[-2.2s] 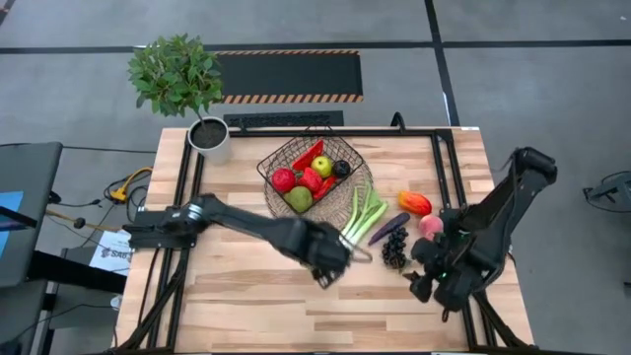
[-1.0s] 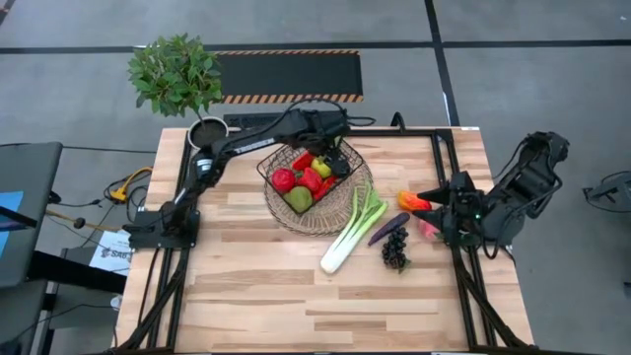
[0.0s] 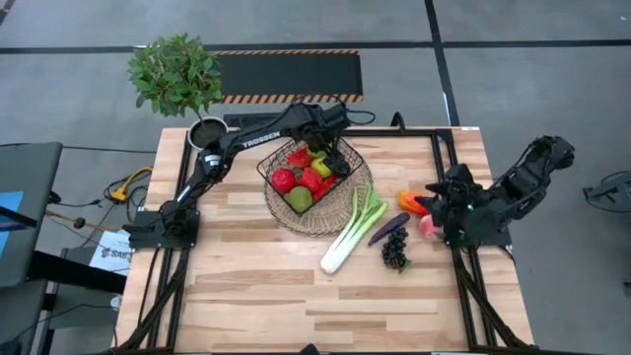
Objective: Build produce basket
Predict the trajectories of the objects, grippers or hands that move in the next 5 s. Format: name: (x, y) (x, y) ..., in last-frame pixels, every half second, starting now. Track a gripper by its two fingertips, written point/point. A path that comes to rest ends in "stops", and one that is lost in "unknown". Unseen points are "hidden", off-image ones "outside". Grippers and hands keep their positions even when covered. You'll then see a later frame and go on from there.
red-orange mango: (414, 202) (414, 202) (414, 202) (414, 202) (414, 203) (410, 221) (393, 235) (384, 238) (385, 240) (385, 240) (381, 235)
pink peach: (431, 227) (431, 227) (431, 227) (431, 227) (431, 227) (435, 240) (436, 251) hidden hidden hidden hidden
purple eggplant: (389, 228) (389, 228) (389, 228) (389, 228) (389, 228) (394, 239) (399, 248) (399, 250) (398, 250) (398, 250) (392, 251)
dark grape bunch: (395, 249) (395, 249) (395, 249) (395, 249) (395, 249) (394, 261) (393, 270) (393, 271) (393, 271) (393, 271) (367, 277)
robot's left gripper: (318, 143)/(331, 159) (329, 141)/(341, 159) (342, 174)/(348, 193) (347, 194)/(353, 214) (346, 192)/(353, 213) (341, 201)/(348, 222) (342, 205)/(349, 227) (352, 218)/(358, 240) (352, 218)/(360, 241) stops
robot's right gripper: (413, 198)/(424, 187) (412, 226)/(428, 214) (414, 248)/(422, 231) (413, 213)/(428, 201) (412, 187)/(430, 183) (394, 210)/(412, 206) (367, 243)/(380, 236) (414, 242)/(432, 235) (423, 244)/(443, 239) (426, 253)/(446, 251) (387, 259)/(404, 255)

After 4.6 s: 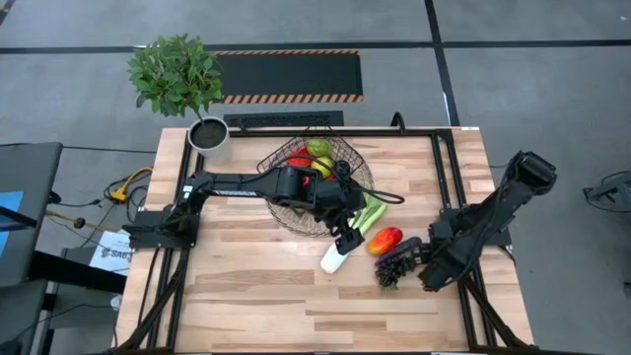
red-orange mango: (385, 240) (381, 235) (383, 236) (383, 234) (383, 234) (383, 234) (384, 232) (385, 231) (386, 233) (392, 209) (338, 151)
dark grape bunch: (393, 271) (367, 277) stops
robot's left gripper: (355, 218)/(363, 240) (354, 216)/(363, 238) (354, 203)/(366, 226) (382, 197)/(392, 218) (373, 209)/(383, 230) (381, 217)/(389, 238) (375, 219)/(383, 240) (368, 226)/(375, 246) (373, 232)/(378, 244) (376, 209)/(383, 221) (324, 158)/(334, 169)
robot's right gripper: (425, 254)/(446, 253) (378, 254)/(393, 249) (392, 251)/(405, 243) (416, 282)/(427, 273) (418, 291)/(430, 283) (418, 292)/(430, 285) (417, 292)/(430, 284) stops

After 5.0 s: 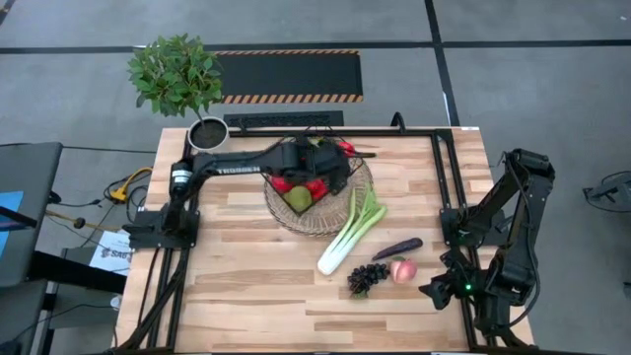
red-orange mango: (338, 151) hidden hidden (297, 158) stops
pink peach: (403, 270) (403, 270) (403, 270) (403, 270) (403, 270) (403, 270) (403, 270) (403, 270) (403, 270) (401, 269) (391, 222)
robot's left gripper: (324, 158)/(334, 169) (293, 162)/(302, 173) (291, 167)/(300, 177) (286, 163)/(298, 174) (298, 161)/(313, 176) (355, 197)/(366, 218) (392, 237)/(400, 259) (409, 246)/(416, 269) (400, 255)/(405, 278) (396, 261)/(402, 277) (397, 239)/(404, 255)
robot's right gripper: (418, 288)/(430, 280) (418, 287)/(430, 279) (419, 288)/(431, 279) (419, 285)/(432, 275) (419, 286)/(431, 277) (420, 291)/(433, 282) (424, 305)/(436, 296) (422, 315)/(435, 306) stops

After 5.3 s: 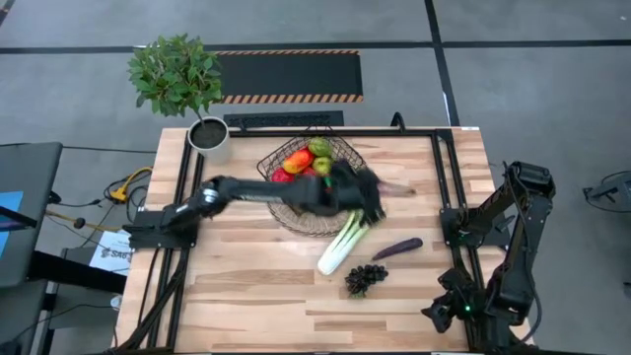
pink peach: (385, 187) (364, 184) (344, 181) (328, 179) stops
purple eggplant: (398, 248) (398, 248) (398, 248) (398, 248) (398, 248) (398, 248) (398, 248) (393, 240) (364, 205) (335, 170) (313, 161)
robot's left gripper: (369, 181)/(380, 196) (326, 138)/(338, 150) (325, 156)/(336, 169) (324, 163)/(336, 182) (361, 177)/(373, 201) (402, 228)/(408, 253) (393, 241)/(399, 265) (382, 243)/(387, 257) (385, 249)/(386, 251) (363, 188)/(365, 191) (296, 167)/(298, 169)

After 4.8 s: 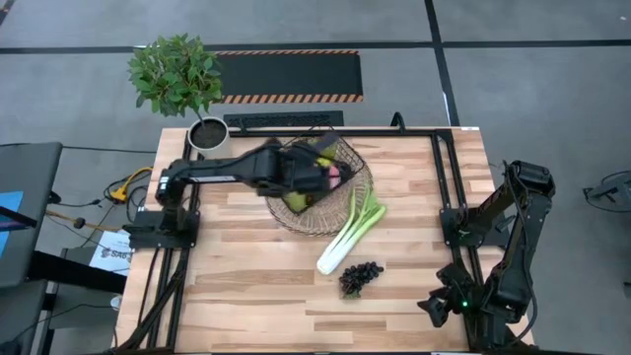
purple eggplant: (317, 149) (305, 180) (306, 184) (307, 183) (307, 183) (307, 183) (307, 184) (309, 185) stops
robot's left gripper: (305, 160)/(307, 162) (293, 189)/(295, 191) (297, 194)/(302, 199) (294, 180)/(305, 193) (339, 218)/(347, 236) (295, 176)/(307, 189) (297, 181)/(308, 193) (300, 186)/(310, 199) (304, 185)/(308, 189) (323, 205)/(329, 217) (365, 266)/(368, 287)

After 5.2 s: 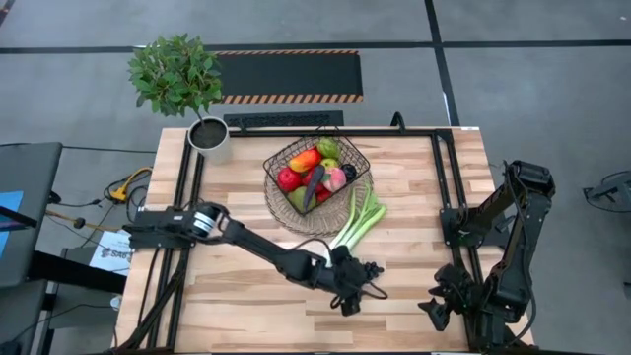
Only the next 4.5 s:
dark grape bunch: (359, 277) (359, 277) (359, 277) hidden hidden hidden hidden hidden (305, 197) (304, 198)
robot's left gripper: (365, 270)/(369, 290) (359, 274)/(365, 287) (377, 274)/(377, 274) (365, 270)/(368, 279) (361, 280)/(371, 300) (362, 288)/(366, 293) (363, 276)/(366, 280) (333, 176)/(338, 179) (308, 171)/(315, 171) (297, 186)/(304, 186)

